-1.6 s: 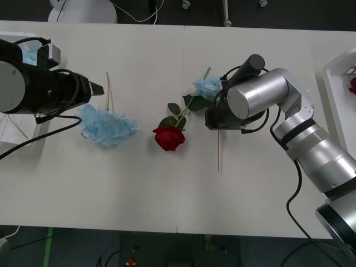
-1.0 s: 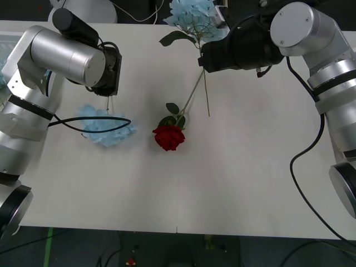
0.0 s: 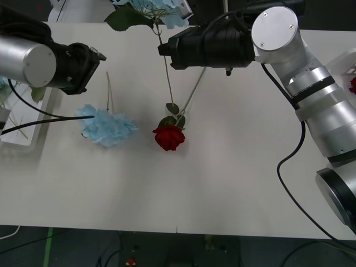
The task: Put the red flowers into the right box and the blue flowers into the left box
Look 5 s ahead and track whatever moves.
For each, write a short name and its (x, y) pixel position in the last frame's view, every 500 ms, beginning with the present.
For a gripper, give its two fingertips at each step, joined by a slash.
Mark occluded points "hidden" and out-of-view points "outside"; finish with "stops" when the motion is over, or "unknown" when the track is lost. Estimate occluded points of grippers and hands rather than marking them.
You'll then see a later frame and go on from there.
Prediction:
blue flower with large leaf: (153, 23) (148, 23) (144, 23) (140, 26) (138, 27) (138, 27) (138, 27) (107, 19) hidden hidden (2, 75)
robot's left gripper: (103, 58)/(87, 86) (80, 92)/(55, 97) (127, 111)/(105, 96) (170, 113)/(146, 98) (178, 97)/(153, 86) (168, 87)/(166, 86) (167, 86)/(166, 86) (136, 78)/(136, 78) (43, 75)/(42, 75) outside outside
robot's right gripper: (160, 48)/(160, 48) (152, 48)/(152, 48) (152, 48)/(152, 48) (148, 51)/(148, 51) (146, 52)/(146, 52) (146, 52)/(146, 52) (146, 52)/(146, 52) (137, 56)/(153, 46) (137, 54)/(155, 50) (151, 47)/(169, 61) (173, 44)/(170, 71)

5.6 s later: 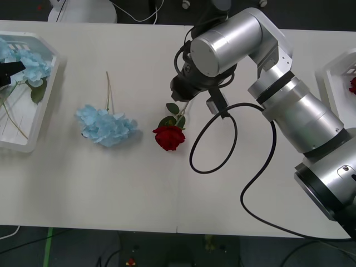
blue hydrangea flower: (107, 118) (107, 118) (107, 118) (107, 118) (103, 122) (93, 130) stops
robot's left gripper: (20, 66)/(6, 76) (55, 43)/(51, 67) (93, 58)/(100, 82) (115, 76)/(125, 97) (109, 89)/(117, 110) (103, 102)/(103, 124) (104, 101)/(105, 122) (91, 66)/(97, 90) (91, 75)/(72, 88) (89, 98)/(67, 98) (91, 109)/(69, 110)
robot's right gripper: (193, 80)/(175, 95) (185, 100)/(167, 113) (187, 102)/(168, 113) (191, 104)/(173, 115) (193, 104)/(175, 115) (196, 108)/(179, 120) (191, 113)/(174, 123) (186, 105)/(168, 116) (186, 105)/(169, 115) (186, 112)/(169, 122) (180, 117)/(177, 119)

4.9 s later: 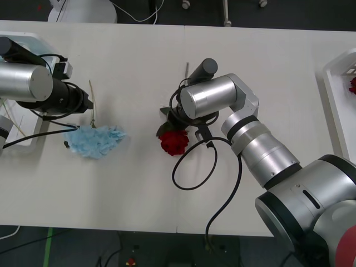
blue hydrangea flower: (93, 131) (95, 131) (96, 132) (100, 129) (117, 110) (129, 91) (135, 85) (138, 93) stops
red rose: (176, 121) (205, 106) (235, 91) (259, 80) hidden hidden hidden hidden hidden hidden hidden
robot's left gripper: (91, 106)/(68, 107) (97, 116)/(75, 117) (105, 123)/(88, 123) (102, 122)/(102, 122) (129, 108)/(129, 108) (130, 89)/(130, 89) (130, 83)/(132, 91) (124, 70)/(130, 100) (101, 60)/(79, 83) (90, 79)/(63, 68) (98, 102)/(82, 77)
robot's right gripper: (182, 115)/(175, 120) (175, 125)/(174, 125) (190, 103)/(190, 103) (269, 72)/(269, 72) (349, 54)/(350, 54) outside outside outside outside (337, 69)/(355, 56) (281, 99)/(289, 67)

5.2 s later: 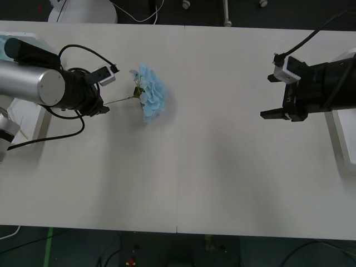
blue hydrangea flower: (139, 96) (139, 96) (139, 96) (129, 81) (96, 62) (52, 66) (9, 70) (0, 72) stops
robot's left gripper: (107, 108)/(92, 83) (128, 117)/(113, 96) (132, 111)/(125, 100) (128, 100)/(128, 100) (73, 65)/(72, 65) outside outside outside (54, 85)/(39, 77) (121, 106)/(106, 92) (158, 108)/(143, 90)

